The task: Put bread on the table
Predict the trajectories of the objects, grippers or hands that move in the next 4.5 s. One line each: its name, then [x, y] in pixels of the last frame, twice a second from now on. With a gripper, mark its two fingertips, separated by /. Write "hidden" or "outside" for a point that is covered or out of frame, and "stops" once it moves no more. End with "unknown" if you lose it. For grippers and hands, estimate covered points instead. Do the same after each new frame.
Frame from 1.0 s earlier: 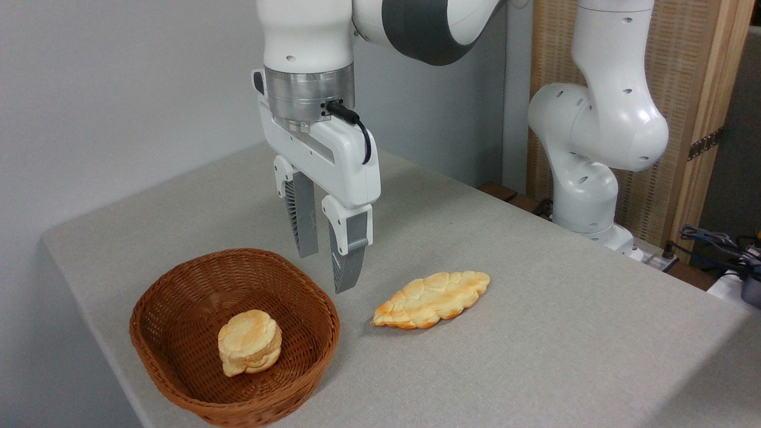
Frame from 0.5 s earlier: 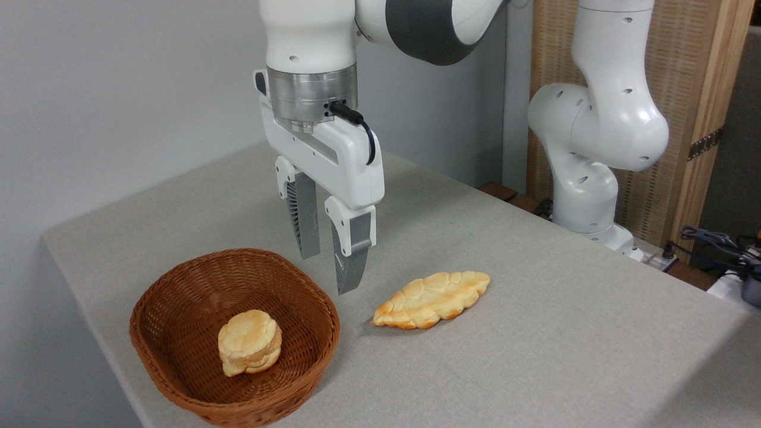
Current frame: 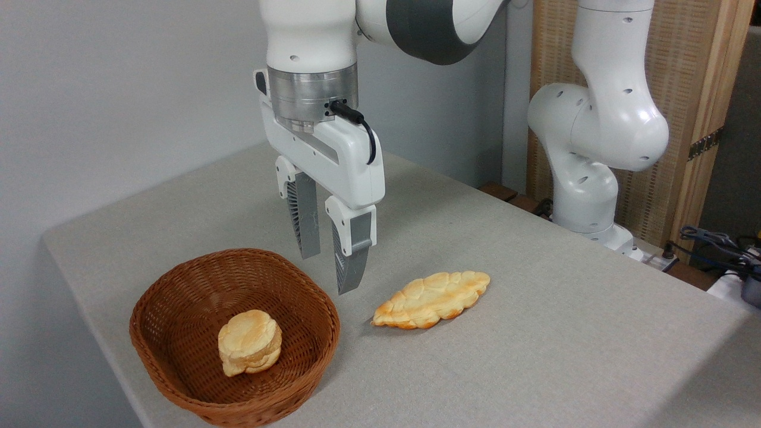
round bread bun: [250, 342] [250, 342] [250, 342] [250, 342] [248, 343] [245, 343] [256, 326] [325, 274] [335, 250] [327, 236]
robot gripper: [310, 256]/[347, 291] [292, 277]/[323, 312] [274, 298]/[300, 333] [256, 319]/[276, 354] [253, 322]/[270, 352] [250, 326]/[264, 349] [259, 307]/[273, 327] [323, 253]/[342, 272] [344, 240]/[370, 264] [352, 239]/[384, 269]

